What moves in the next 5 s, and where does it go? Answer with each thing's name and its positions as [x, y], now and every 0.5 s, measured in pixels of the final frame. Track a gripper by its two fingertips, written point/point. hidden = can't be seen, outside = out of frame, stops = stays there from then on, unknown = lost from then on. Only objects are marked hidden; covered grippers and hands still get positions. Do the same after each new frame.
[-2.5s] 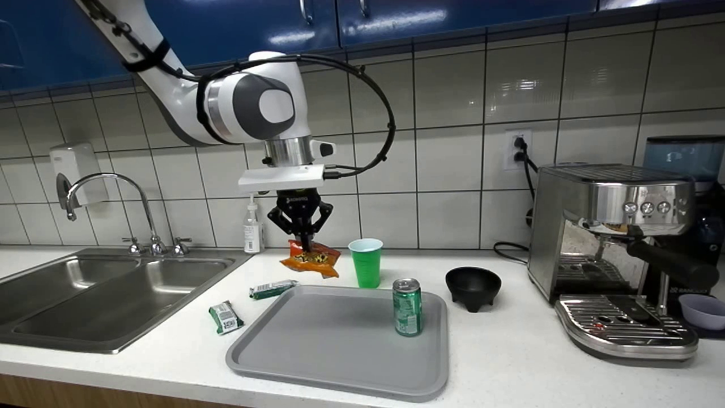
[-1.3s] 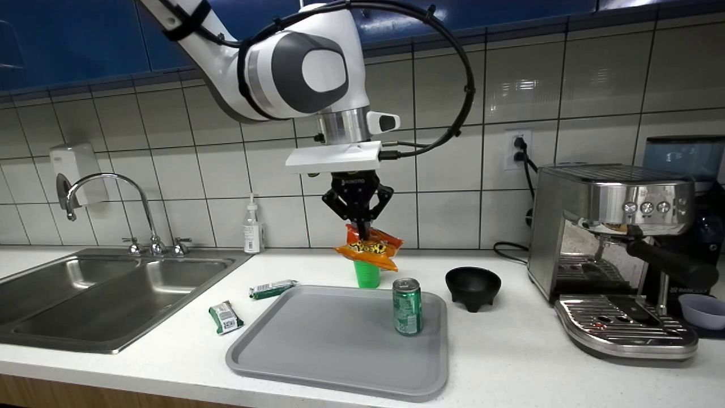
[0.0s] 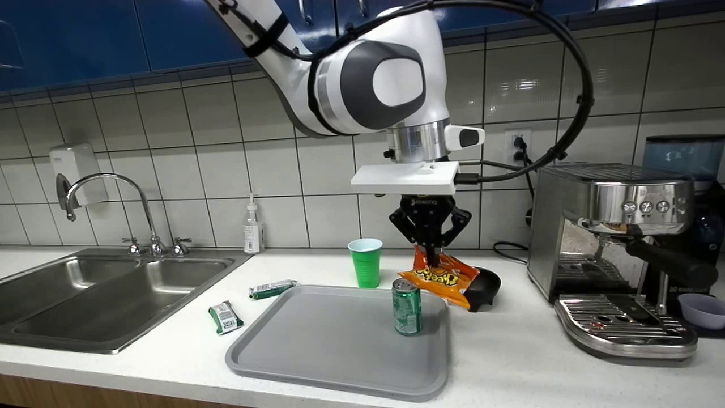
orange Cheetos bag: [438, 278] [459, 295] [480, 312] [496, 328] [493, 333] [491, 339] stops
gripper: [435, 266]/[434, 266] [465, 281]/[464, 281] [494, 304]/[493, 304] [491, 316]/[490, 316] [489, 324]/[489, 324] [503, 324]/[481, 319] [518, 302]/[468, 293] [499, 273]/[451, 267] [458, 253]/[416, 249] [429, 248]/[392, 244] [410, 245]/[376, 241]

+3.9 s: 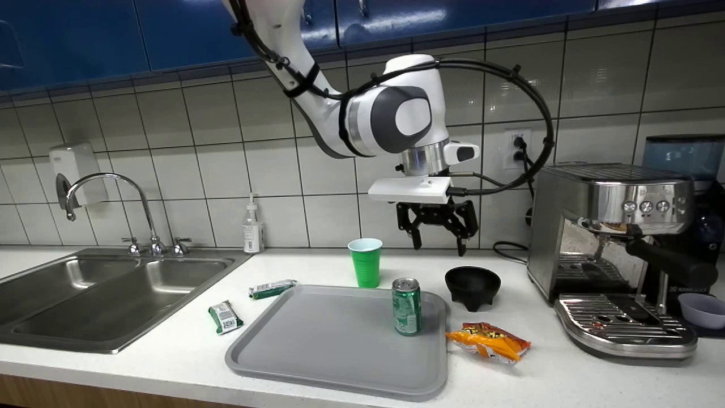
gripper: [463, 254]/[421, 250] [432, 248]/[395, 244] [412, 246]/[378, 241] [396, 248]/[364, 243] [388, 245]/[357, 239] [387, 246]/[357, 240] [387, 247]/[357, 241] [385, 246]/[355, 240] [389, 247]/[359, 241] [393, 248]/[364, 243] [394, 252]/[365, 247]

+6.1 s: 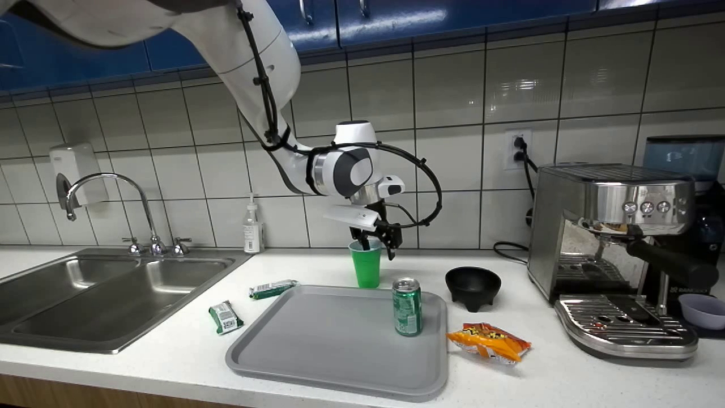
green plastic cup: [366, 263] [366, 263] [366, 263] [361, 256] [355, 250] [347, 249] [344, 256] [346, 268] [348, 279] [349, 284] [350, 284]
gripper: [392, 258]/[368, 253] [384, 259]/[376, 257] [380, 256]/[379, 256] [376, 250]/[374, 250] [370, 244]/[369, 244] [361, 242]/[360, 242] [358, 248]/[356, 248] [362, 262]/[361, 261] [364, 273]/[363, 273] [365, 279]/[363, 279] [376, 277]/[356, 271]

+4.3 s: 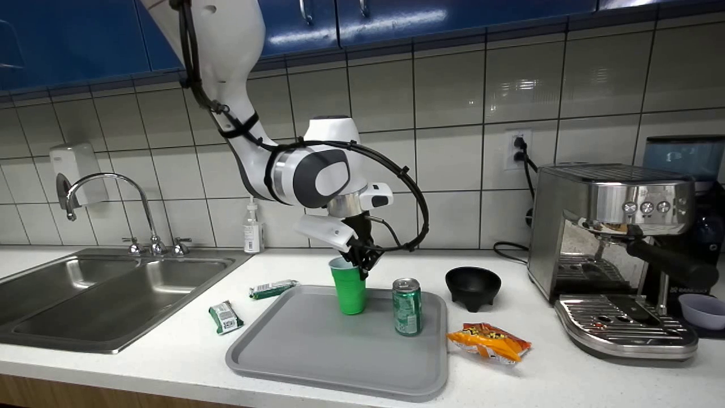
gripper: [364, 279]/[363, 278] [372, 280]/[358, 275] [382, 267]/[352, 258] [377, 251]/[347, 243] [363, 245]/[332, 239] [344, 241]/[314, 237] [329, 243]/[299, 239] [320, 250]/[289, 247] [320, 251]/[290, 248] [319, 252]/[289, 249] [310, 253]/[280, 251]

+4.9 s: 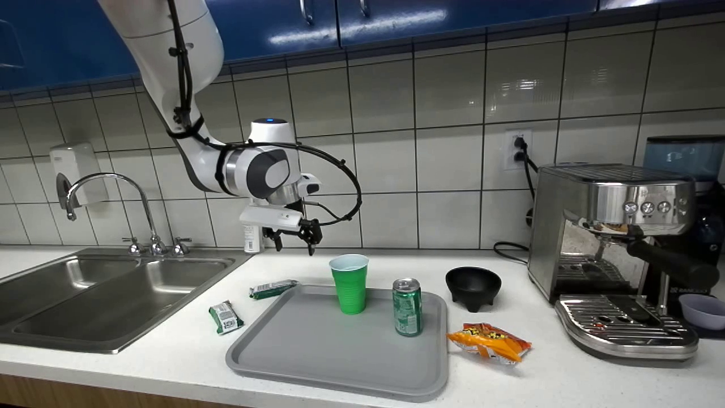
gripper: [311, 253]/[281, 250] [307, 255]/[278, 252] [297, 262]/[270, 258] [290, 272]/[266, 267] [288, 280]/[265, 274] [287, 285]/[267, 277] stops

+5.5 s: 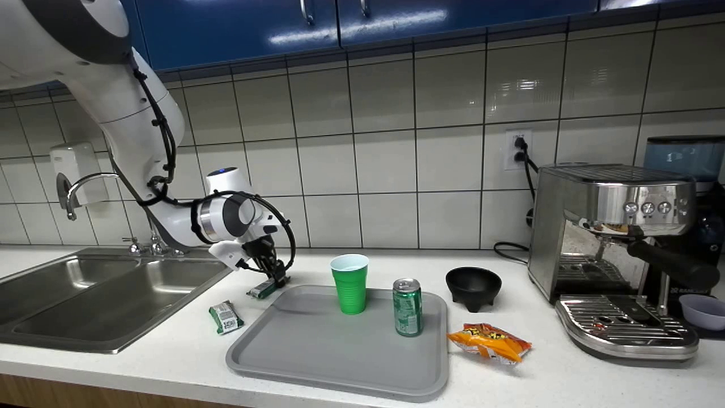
green wrapped snack bar: [268, 287] [267, 280] [268, 277] [274, 279] [282, 286] [287, 294] [291, 298] [295, 301] stops
gripper: [282, 285]/[274, 281] [280, 278]/[272, 274] [282, 275]/[274, 271] [289, 276]/[281, 272] [298, 283]/[290, 279] [305, 293]/[298, 288] [309, 296]/[302, 291] [312, 295]/[298, 285] [305, 285]/[288, 275] [284, 278]/[262, 270] [271, 278]/[244, 273]

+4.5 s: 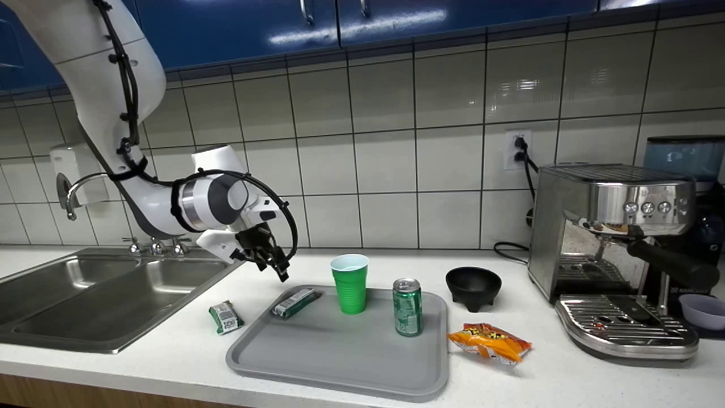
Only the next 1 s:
gripper: [285, 278]/[264, 270] [271, 278]/[245, 272] [260, 284]/[229, 282]

